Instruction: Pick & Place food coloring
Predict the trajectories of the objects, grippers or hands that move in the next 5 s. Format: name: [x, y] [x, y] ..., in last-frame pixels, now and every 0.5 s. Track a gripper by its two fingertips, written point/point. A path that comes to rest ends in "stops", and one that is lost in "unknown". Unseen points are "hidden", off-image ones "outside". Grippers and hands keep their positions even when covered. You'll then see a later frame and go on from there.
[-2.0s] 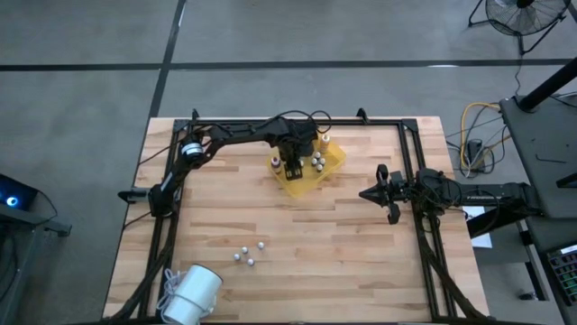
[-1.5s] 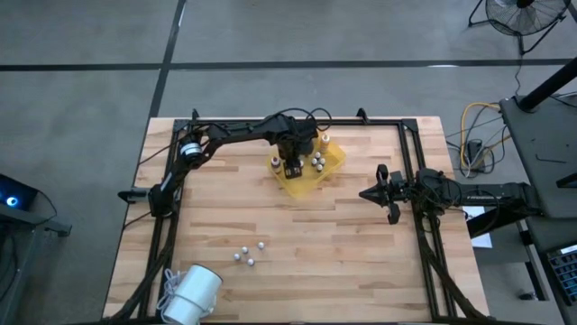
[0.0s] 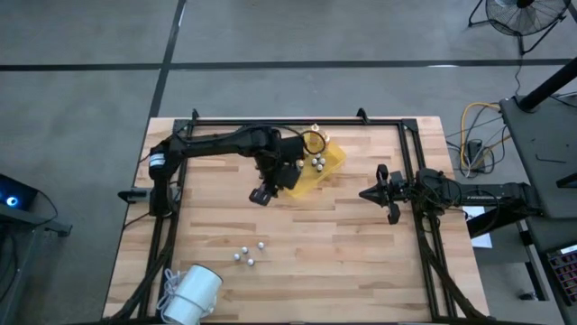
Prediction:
robot's left gripper: [281, 190]/[278, 196] [279, 208]/[273, 214] [276, 224]/[270, 229] [263, 247]/[255, 251] [256, 246]/[249, 250] [266, 246]/[259, 250] [271, 244]/[264, 248] stops

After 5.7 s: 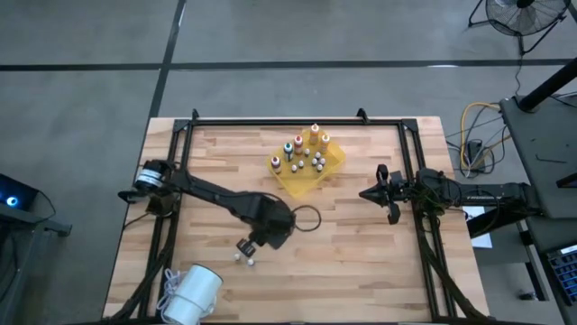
robot's left gripper: [271, 237]/[269, 240] [293, 209]/[291, 212] [293, 183]/[292, 186] [291, 169]/[290, 172] [289, 170]/[288, 173] [296, 161]/[295, 164] [293, 166]/[292, 168] [292, 169]/[290, 172] stops

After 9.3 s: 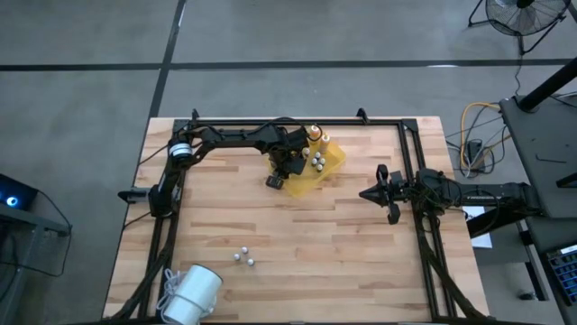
robot's left gripper: [290, 172]/[289, 175] [290, 171]/[288, 176] [290, 169]/[288, 174] [291, 164]/[289, 170] [289, 163]/[288, 168] [289, 174]/[287, 180] [280, 197]/[279, 204] [267, 227]/[266, 235] [253, 249]/[251, 256] [253, 252]/[246, 267] [249, 253]/[243, 268]

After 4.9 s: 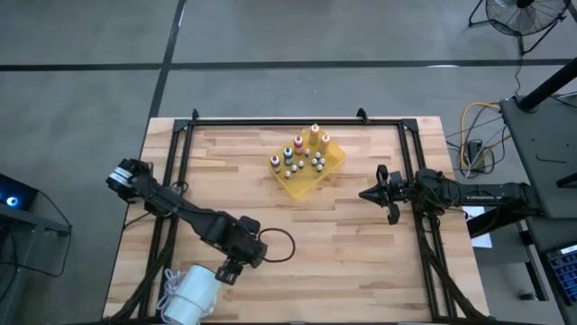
robot's left gripper: [251, 253]/[245, 268] [241, 249]/[236, 263] [241, 246]/[237, 261] [250, 244]/[245, 258] [251, 240]/[247, 255] [249, 240]/[246, 254] [249, 241]/[246, 255] [250, 244]/[247, 256] [249, 245]/[247, 254] [248, 250]/[248, 252] [260, 240]/[259, 242]

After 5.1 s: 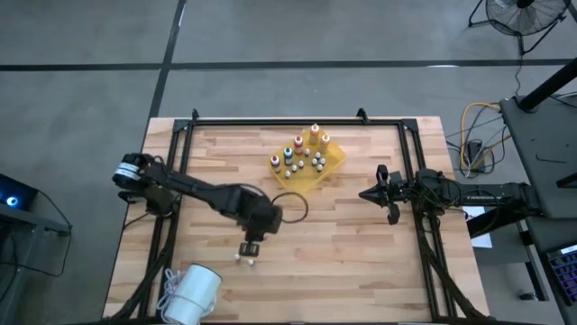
small white-capped food coloring bottle: [263, 237] [282, 204] [289, 190] [294, 180] [299, 172] hidden hidden hidden hidden hidden hidden
robot's left gripper: [265, 235]/[265, 237] [282, 201]/[282, 204] [289, 185]/[289, 187] [295, 175]/[294, 178] [301, 165]/[301, 168] [301, 170]/[301, 172] [300, 170]/[300, 172] [303, 171]/[303, 173] [302, 171]/[302, 173] [301, 178]/[301, 180] [297, 180]/[297, 182]

